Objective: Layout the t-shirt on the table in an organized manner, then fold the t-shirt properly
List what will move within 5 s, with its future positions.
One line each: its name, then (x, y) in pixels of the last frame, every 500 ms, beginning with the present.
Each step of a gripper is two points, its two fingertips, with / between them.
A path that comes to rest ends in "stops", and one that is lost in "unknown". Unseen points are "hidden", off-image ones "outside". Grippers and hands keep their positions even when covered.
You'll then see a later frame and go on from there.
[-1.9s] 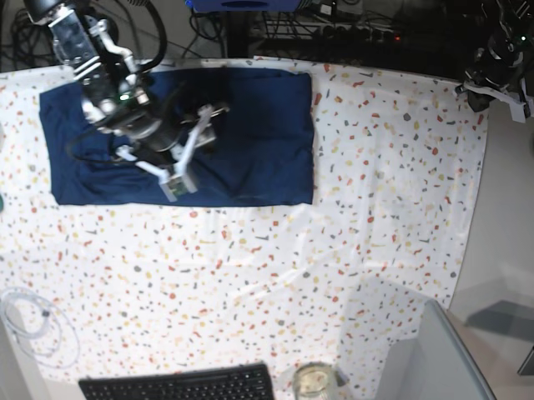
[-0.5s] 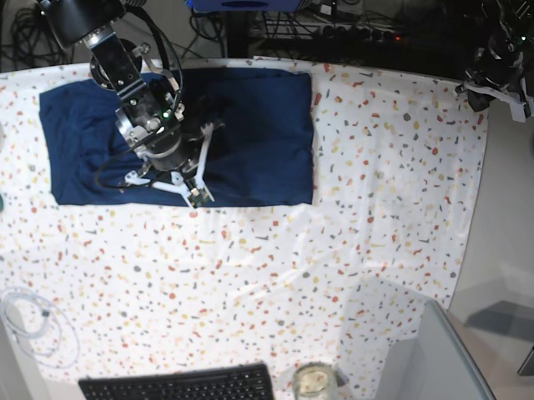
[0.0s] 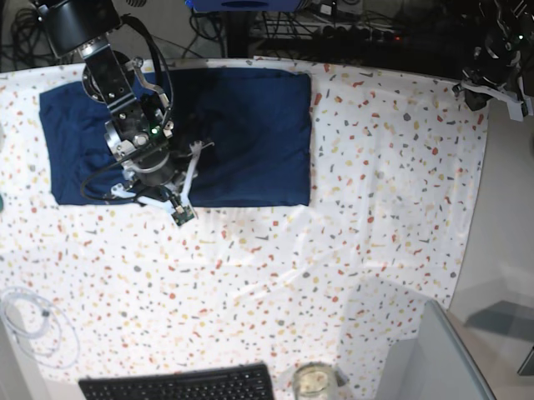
robot's left gripper: (470, 108)/(470, 108) (470, 108)/(470, 108) (471, 108)/(471, 108) (471, 108)/(471, 108) (445, 114)/(445, 114) (375, 134)/(375, 134) (334, 142)/(334, 142) (331, 151)/(330, 151) (328, 155)/(328, 155) (311, 159)/(311, 158) (297, 163)/(297, 163)
robot's right gripper: (179, 196)/(165, 202) (189, 135)/(157, 147) (198, 107)/(171, 115) (174, 100)/(172, 101) (104, 178)/(66, 171) (40, 183)/(19, 170) (54, 155)/(32, 144) (82, 152)/(57, 143) (111, 163)/(84, 155) (116, 161)/(94, 156) (112, 159)/(101, 156)

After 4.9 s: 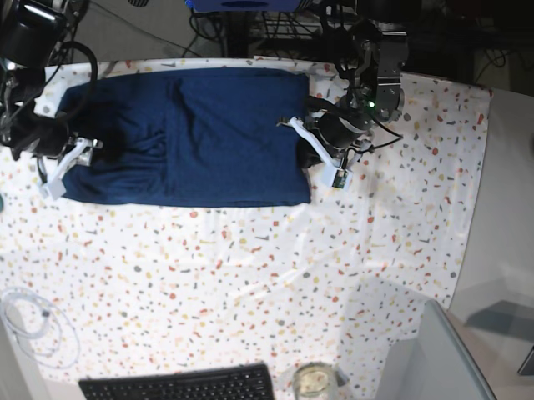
navy blue t-shirt: (187, 138) (197, 139) (217, 138) (248, 138) stops
robot's left gripper: (297, 163)/(297, 163) (307, 160)/(307, 160) (331, 153)/(331, 152) (445, 113)/(445, 113) (467, 103)/(467, 103) stops
robot's right gripper: (116, 161)/(96, 156) (106, 168)/(104, 168) (163, 159)/(160, 160) (246, 158)/(243, 158) (263, 154)/(260, 155) (283, 141)/(252, 154) (338, 128)/(307, 150) (350, 157)/(325, 181) (209, 137)/(208, 138) (257, 118)/(256, 118) (307, 91)/(306, 91)

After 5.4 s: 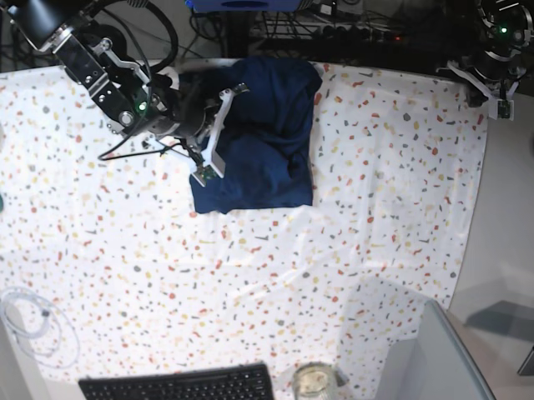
navy blue t-shirt: (250, 134) (250, 134) (255, 135) (255, 137) (255, 137) (249, 137) (251, 145) (228, 165) (195, 179) (184, 178) (187, 177)
robot's left gripper: (471, 104)/(471, 104) (471, 104)/(470, 104) (471, 104)/(471, 104) (458, 106)/(458, 106) (366, 143)/(330, 142) (305, 160)/(265, 158) (272, 152)/(267, 151) (245, 214)/(242, 209) (166, 206)/(166, 199) (162, 204)/(162, 198) (169, 199)/(169, 192)
robot's right gripper: (224, 135)/(223, 135) (250, 166)/(249, 166) (304, 201)/(304, 201) (264, 190)/(264, 190) (159, 180)/(159, 180) (121, 180)/(120, 180) (72, 178)/(72, 178) (60, 170)/(59, 170) (55, 148)/(54, 148) stops

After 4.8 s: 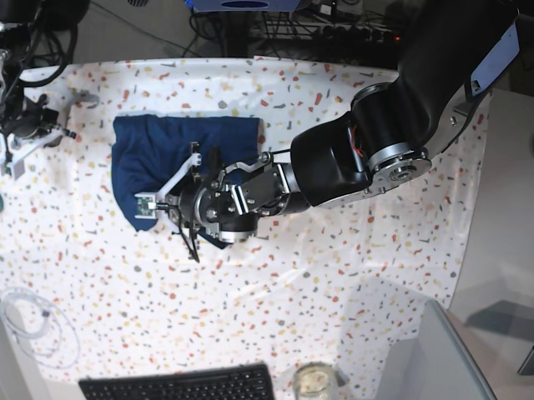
robot's left gripper: (169, 199)/(169, 192) (173, 209)/(173, 199) (147, 255)/(147, 206) (212, 191)/(212, 191) (239, 148)/(239, 148) (251, 136)/(251, 136) (247, 128)/(247, 128) (267, 126)/(267, 126) (243, 127)/(243, 127) (255, 141)/(255, 141) (239, 135)/(239, 135)
robot's right gripper: (55, 145)/(54, 145) (55, 145)/(54, 145) (55, 145)/(55, 145) (97, 158)/(97, 158) (120, 163)/(119, 163) (103, 152)/(103, 152) (130, 142)/(129, 142) (123, 130)/(123, 130) (153, 128)/(153, 128) (150, 130)/(149, 130) (138, 133)/(138, 133)

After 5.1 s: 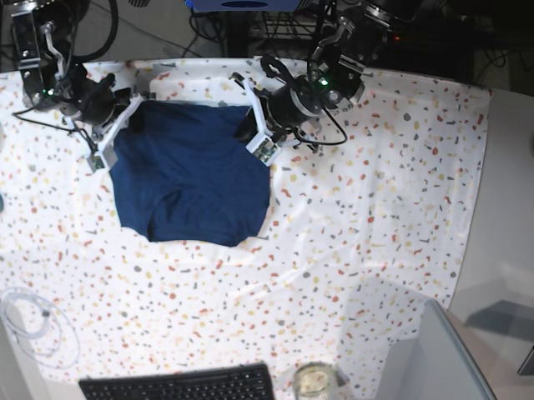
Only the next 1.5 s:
robot's left gripper: (240, 136)/(240, 136) (260, 158)/(259, 158) (297, 83)/(297, 83) outside
robot's right gripper: (138, 132)/(137, 132) (107, 155)/(107, 155) (43, 101)/(42, 101) outside

